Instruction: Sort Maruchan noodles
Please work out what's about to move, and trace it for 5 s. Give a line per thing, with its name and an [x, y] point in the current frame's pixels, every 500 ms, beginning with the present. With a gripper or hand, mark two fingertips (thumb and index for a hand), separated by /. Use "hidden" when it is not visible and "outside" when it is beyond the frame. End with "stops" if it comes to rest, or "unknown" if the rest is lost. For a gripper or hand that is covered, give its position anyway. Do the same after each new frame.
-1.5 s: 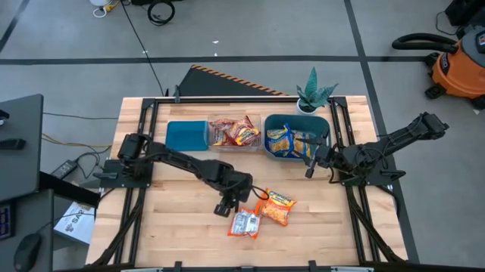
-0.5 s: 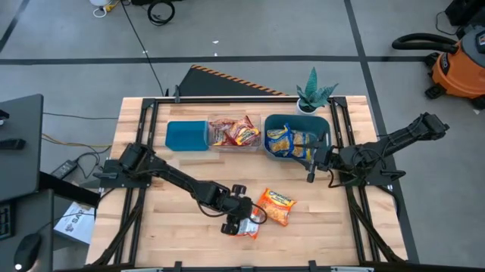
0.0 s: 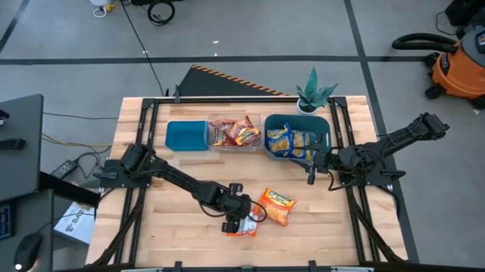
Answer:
red and white noodle packet: [243, 223] [237, 203] [231, 184] [225, 164] [216, 157] [207, 143] [190, 131] [186, 129] [192, 131] hidden hidden
robot's left gripper: [242, 209]/[241, 216] [241, 213]/[241, 214] [228, 199]/[228, 200] [215, 165]/[216, 165] [211, 156]/[212, 156] [199, 141]/[199, 141] [182, 129]/[182, 129] [172, 128]/[172, 129] [184, 130]/[184, 130] [193, 138]/[193, 139] [190, 124]/[191, 132]

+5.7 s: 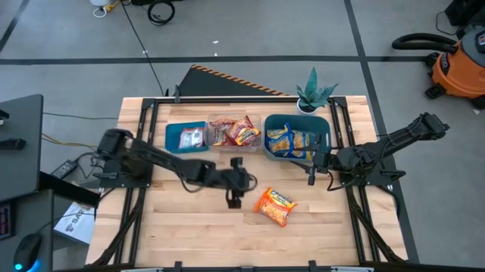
orange noodle packet: [275, 206] [275, 206] [275, 206] [277, 207] [278, 207] [271, 201] [251, 191] [236, 183] stops
robot's left gripper: [253, 178]/[253, 187] [257, 211]/[255, 220] [255, 205]/[256, 214] [256, 205]/[257, 212] [259, 206]/[259, 209] [257, 193]/[257, 193] [231, 169]/[231, 169] [221, 179]/[222, 182] [214, 185]/[218, 194] [209, 181]/[212, 189] [216, 180]/[218, 187]

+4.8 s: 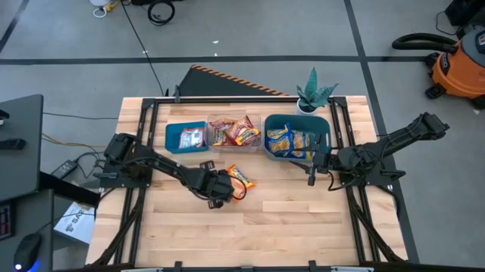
orange noodle packet: [236, 183] [235, 183] [228, 176] [205, 153] [195, 128] [192, 130] [189, 132] [187, 133] stops
robot's left gripper: [217, 179]/[219, 188] [217, 182]/[218, 186] [210, 176]/[210, 176] [186, 151]/[186, 151] [176, 126]/[176, 127] [163, 127]/[163, 128] [163, 132]/[166, 134] [168, 130]/[174, 136] [179, 132]/[183, 137] [193, 138]/[195, 144] [189, 131]/[192, 138]
robot's right gripper: [289, 161]/[291, 150] [289, 161]/[290, 150] [289, 161]/[290, 150] [289, 161]/[290, 151] [289, 161]/[290, 150] [289, 161]/[290, 151] [289, 161]/[290, 150] [290, 161]/[291, 151] [296, 163]/[296, 152] [301, 154]/[302, 145] [305, 144]/[309, 136]

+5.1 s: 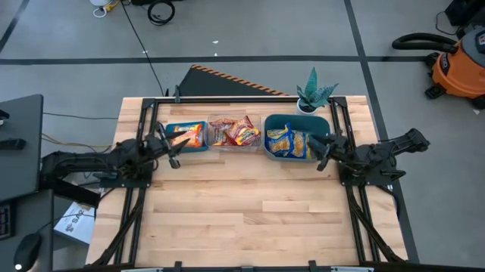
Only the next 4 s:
human hand: outside outside outside outside outside [0, 266]/[4, 253] [6, 260]/[17, 244] [9, 257]/[24, 240] [8, 258]/[23, 241]

